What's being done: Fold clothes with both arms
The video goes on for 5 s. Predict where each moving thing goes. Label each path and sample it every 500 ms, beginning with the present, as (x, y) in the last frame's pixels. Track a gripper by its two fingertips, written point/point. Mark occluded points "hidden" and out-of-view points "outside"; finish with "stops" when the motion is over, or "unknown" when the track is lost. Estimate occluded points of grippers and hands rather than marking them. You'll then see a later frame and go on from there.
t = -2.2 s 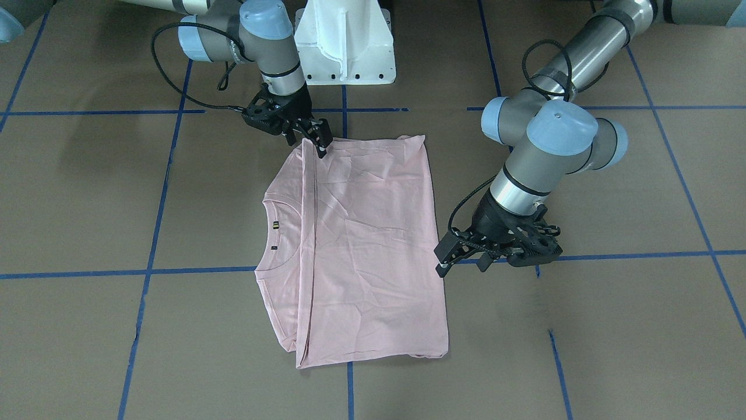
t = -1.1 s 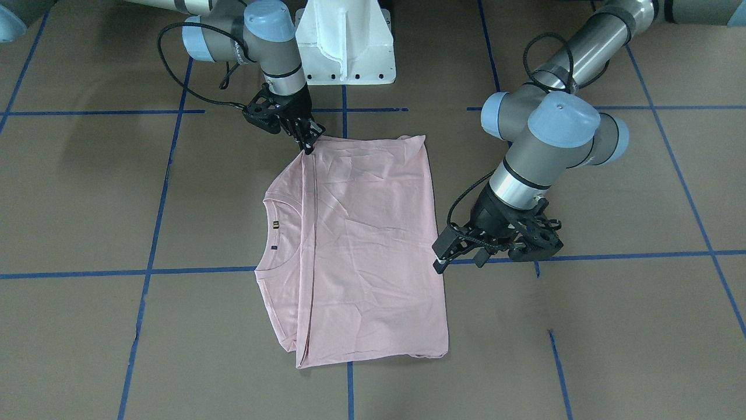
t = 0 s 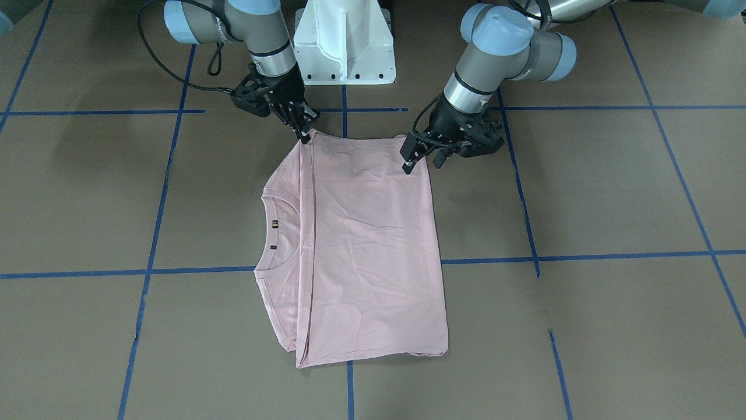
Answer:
pink t-shirt: (357, 249) (357, 249) (357, 249) (357, 249) (356, 244) (348, 212) (341, 180) (344, 189) (350, 208) (351, 217) (353, 225)
robot's left gripper: (434, 168)/(406, 173) (427, 143)/(396, 149) (431, 144)/(404, 150) (431, 144)/(410, 150) (421, 146)/(417, 147) (413, 135)/(413, 135) (401, 71)/(400, 71) (407, 104)/(407, 104) (424, 183)/(424, 183) (435, 215)/(435, 215) (468, 279)/(462, 280)
robot's right gripper: (307, 143)/(305, 142) (306, 143)/(305, 142) (307, 142)/(305, 142) (307, 141)/(306, 141) (307, 141)/(306, 140) (303, 138)/(302, 138) (283, 93)/(281, 93) (297, 137)/(296, 137) (309, 209)/(308, 208) (319, 244)/(317, 243) (316, 304)/(299, 294)

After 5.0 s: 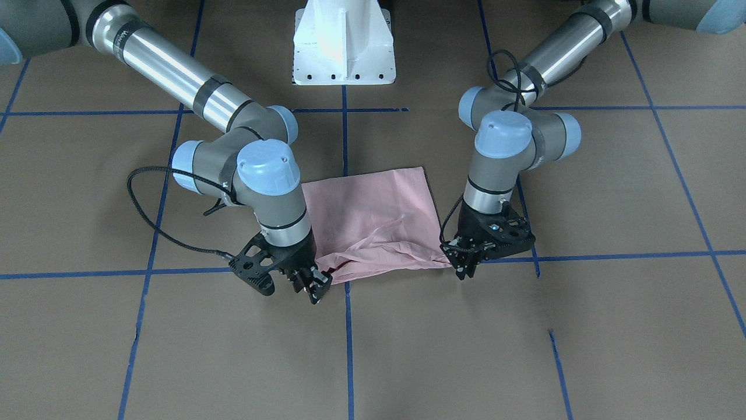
robot's left gripper: (464, 276)/(461, 277) (497, 287)/(461, 293) (572, 278)/(530, 275) (733, 234)/(685, 220) outside outside outside outside outside stops
robot's right gripper: (317, 301)/(302, 291) (282, 337)/(245, 318) (146, 351)/(104, 338) outside outside outside stops

